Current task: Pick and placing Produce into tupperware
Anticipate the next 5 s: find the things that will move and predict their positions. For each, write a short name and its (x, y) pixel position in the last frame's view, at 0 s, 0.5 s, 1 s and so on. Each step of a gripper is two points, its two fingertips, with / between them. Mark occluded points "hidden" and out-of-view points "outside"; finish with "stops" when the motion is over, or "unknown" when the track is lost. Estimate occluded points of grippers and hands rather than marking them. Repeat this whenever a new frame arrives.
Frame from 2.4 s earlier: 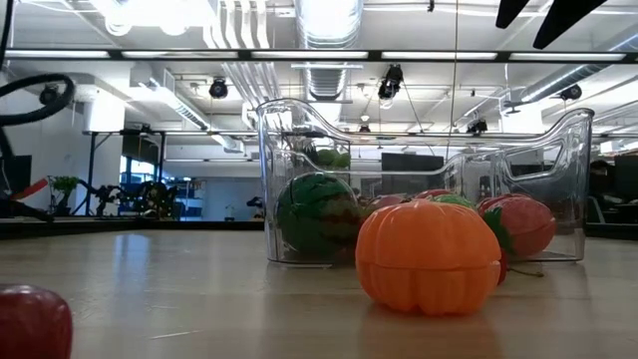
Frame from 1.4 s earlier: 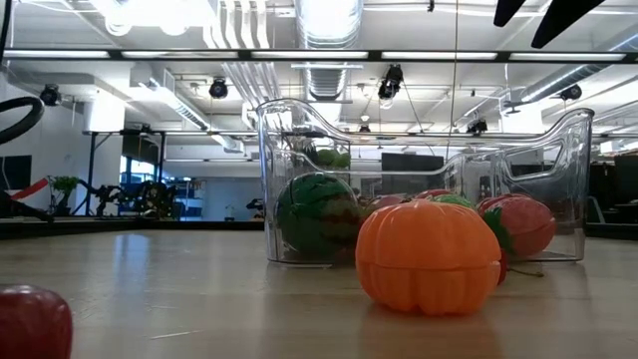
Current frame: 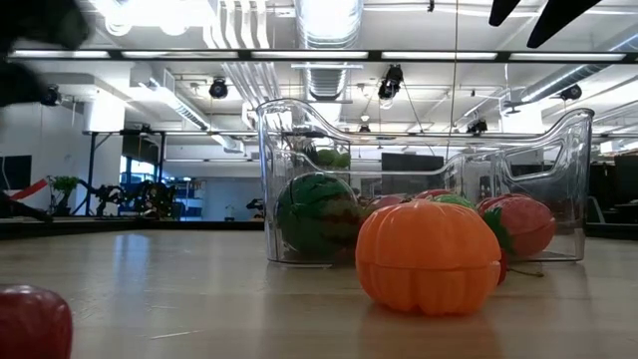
clear plastic container: (425, 183) (425, 183) (425, 183) (425, 183) (425, 183) (411, 184) (388, 185) (385, 185) stops
red toy strawberry: hidden (230, 2) (320, 80) (385, 202) (385, 202) (376, 204) (363, 206) (361, 206) stops
robot's left gripper: outside (246, 4)/outside (336, 65)/(344, 41) (295, 117)/(311, 85) (280, 125)/(293, 96) (220, 135)/(221, 112) (197, 131)/(194, 108) (171, 122)/(159, 95) (135, 116)/(113, 88) (134, 116)/(116, 87) (135, 116)/(119, 87)
robot's right gripper: (495, 27)/(530, 47) (481, 16)/(520, 38) (486, 12)/(522, 36) (584, 33)/(619, 52) (623, 151)/outside outside (537, 141)/(584, 159) outside outside/(574, 183) (539, 188)/(479, 178) (510, 233)/(456, 211)

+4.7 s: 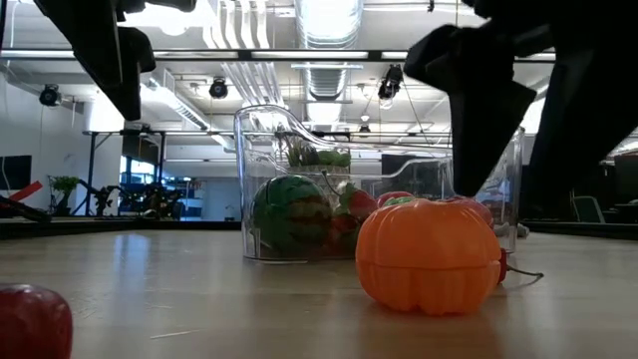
clear plastic container: (380, 185) (380, 185) (380, 185) (380, 185) (380, 185) (387, 185) (398, 184) (398, 184) (398, 184) (387, 185) (387, 185)
red toy strawberry: (358, 205) (358, 205) (358, 205) (358, 205) (358, 205) (366, 205) (378, 204) (378, 204) (378, 204) (371, 205) (371, 205)
robot's left gripper: (133, 116)/(118, 87) (139, 116)/(125, 89) (142, 116)/(129, 91) (138, 119)/(125, 96) (139, 119)/(125, 96) (139, 119)/(125, 96) (137, 121)/(121, 101) (146, 120)/(130, 103) (152, 119)/(135, 104) stops
robot's right gripper: (527, 203)/(462, 191) (521, 257)/(467, 231) (506, 273)/(454, 247) (526, 286)/(470, 261) (492, 281)/(459, 263) (512, 276)/(475, 259) (502, 248)/(472, 236) (502, 181)/(488, 177) (496, 195)/(484, 192) (458, 221)/(462, 211) (586, 218)/(544, 209)

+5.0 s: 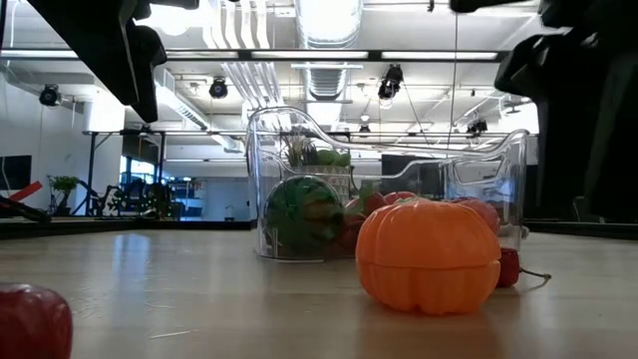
red cherry with stem: (504, 268) (504, 268) (504, 268) (504, 268) (504, 268) (507, 268) (432, 139) (387, 62) hidden hidden hidden
robot's left gripper: (151, 119)/(135, 104) (151, 119)/(135, 104) (151, 119)/(135, 104) (152, 119)/(137, 104) (153, 119)/(137, 104) (152, 119)/(137, 104) (152, 119)/(136, 105) (153, 119)/(137, 105) (160, 117)/(144, 101) (172, 119)/(155, 107) (172, 119)/(155, 107)
robot's right gripper: (586, 218)/(544, 209) (527, 260)/(499, 242) (508, 270)/(486, 252) (492, 282)/(474, 263) (497, 284)/(479, 264) (497, 284)/(488, 273) (469, 119)/(464, 126) (374, 110)/(386, 118) (412, 62)/(432, 78) (505, 53)/(478, 98) (510, 235)/(481, 223)

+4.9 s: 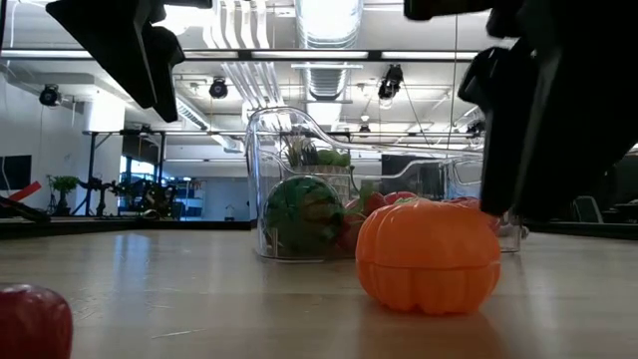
orange toy pumpkin: (428, 257) (381, 258) (347, 258) (337, 258) (337, 258) (334, 257) stops
red cherry with stem: hidden (432, 266) (424, 266) (420, 265) (422, 263) (411, 148) (404, 91) (403, 186) stops
robot's left gripper: (172, 119)/(155, 107) (171, 119)/(154, 107) (171, 119)/(154, 107) (171, 119)/(154, 107) (171, 119)/(155, 107) (171, 119)/(155, 107) (173, 118)/(157, 106) (172, 119)/(157, 105) (170, 119)/(155, 105) (118, 136)/(76, 123) outside
robot's right gripper: (528, 216)/(492, 211) (456, 251)/(440, 236) (424, 277)/(407, 255) (431, 297)/(415, 274) (421, 290)/(414, 277) (407, 192)/(412, 194) (398, 90)/(409, 95) (390, 98)/(419, 112) (478, 24)/(485, 81) (499, 61)/(500, 131) (500, 107)/(504, 162)

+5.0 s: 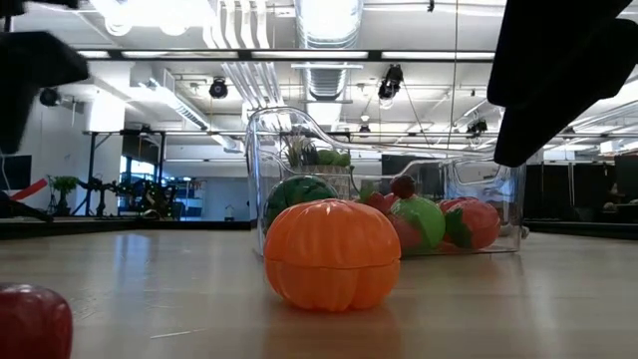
toy orange slice: hidden hidden hidden hidden hidden hidden (82, 146) (212, 95) hidden hidden hidden
robot's left gripper: outside (0, 194)/outside (13, 217)/outside (2, 262)/outside outside outside outside (241, 64)/(241, 64) (340, 116)/(341, 115) (251, 130)/(245, 122) (74, 99)/(29, 75)
robot's right gripper: (500, 107)/(504, 162) (489, 113)/(496, 164) (498, 145)/(503, 182) (500, 147)/(504, 183) (501, 148)/(505, 183) (502, 149)/(506, 184) (408, 20)/(446, 79) outside outside outside outside/(491, 17)

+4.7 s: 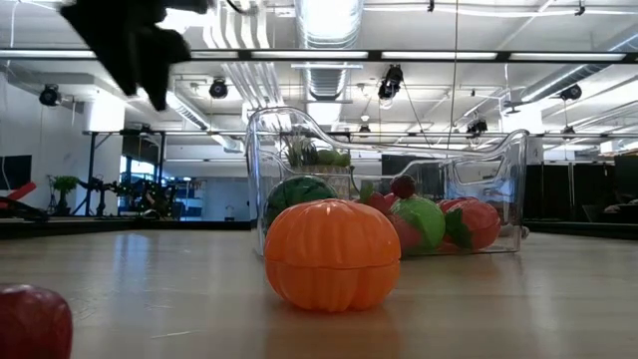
orange toy pumpkin: (332, 255) (332, 255) (332, 255) (332, 255) (332, 255) (372, 254) (380, 235) (359, 217) (339, 237) (331, 245) (332, 245)
robot's left gripper: (161, 110)/(138, 98) (19, 116)/outside outside outside outside outside outside outside outside outside outside
robot's right gripper: outside outside/(526, 49) (415, 99)/(480, 165) (353, 173)/(458, 202) (278, 201)/(394, 219) (297, 239)/(410, 247) (324, 274)/(425, 272) (297, 96)/(384, 123) (309, 32)/(368, 61) (274, 131)/(399, 164) (267, 220)/(381, 229)

